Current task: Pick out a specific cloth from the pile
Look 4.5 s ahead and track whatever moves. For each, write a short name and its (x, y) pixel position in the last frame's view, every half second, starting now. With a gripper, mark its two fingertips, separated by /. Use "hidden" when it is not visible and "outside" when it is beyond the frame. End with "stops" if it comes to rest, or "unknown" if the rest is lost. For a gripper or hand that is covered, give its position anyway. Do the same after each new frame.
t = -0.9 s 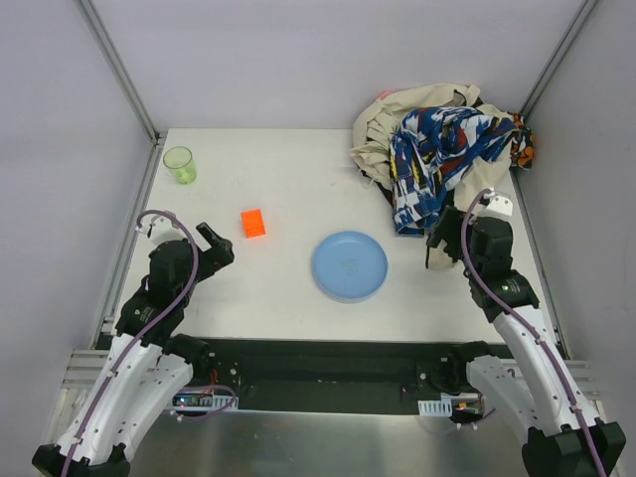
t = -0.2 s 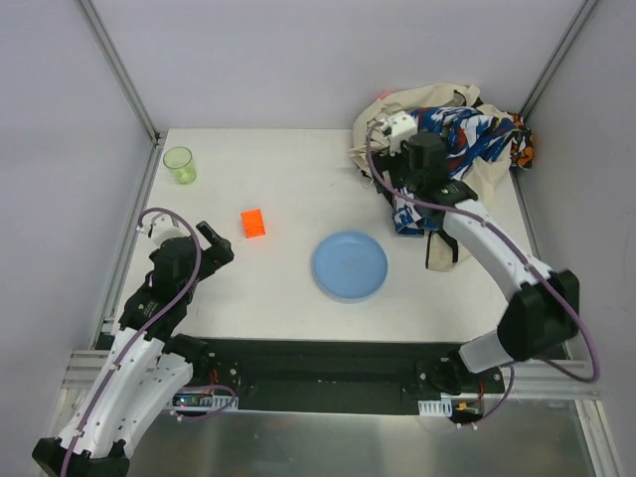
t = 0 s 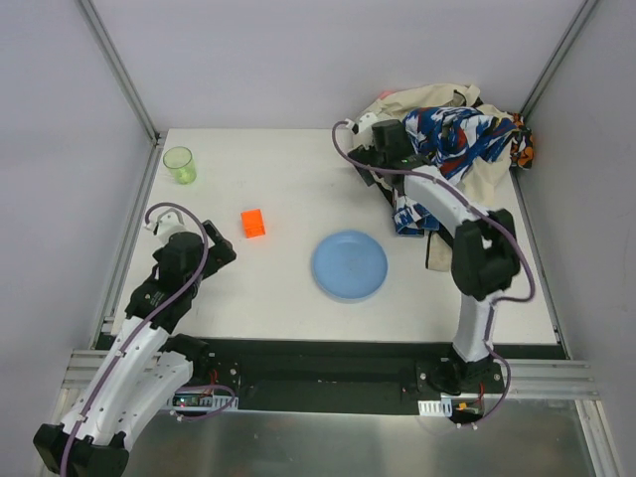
black cloth: (390, 171) (388, 168) (373, 179) (360, 181) (366, 185) (370, 183) (324, 148) (217, 188) (179, 280) (188, 289)
beige cloth: (437, 154) (441, 152) (430, 165) (417, 185) (435, 189) (429, 194) (423, 197) stops
blue patterned cloth: (440, 159) (442, 158) (433, 168) (421, 177) (437, 185) (432, 191) (442, 182) (441, 182) (436, 185) (437, 177)
pink patterned cloth: (394, 123) (394, 123) (375, 130) (360, 137) (370, 127) (372, 126) (366, 159) (352, 159) stops
blue plate: (350, 265) (350, 265) (350, 265) (339, 269) stops
left gripper: (207, 222)/(233, 254) (211, 219)/(236, 252) (220, 210)/(244, 243) (274, 167)/(292, 201) (339, 146)/(347, 179) (358, 167)/(361, 176) (311, 144)/(311, 152) (212, 186)/(215, 194) (204, 268)/(210, 276) (196, 218)/(222, 246)
right gripper: (369, 183)/(352, 153) (366, 171)/(357, 146) (364, 163)/(359, 151) (395, 134)/(393, 124) (440, 137)/(442, 125) (424, 152)/(430, 140) (411, 157)/(412, 145) (405, 159)/(404, 141) (411, 162)/(412, 123) (433, 211)/(439, 175)

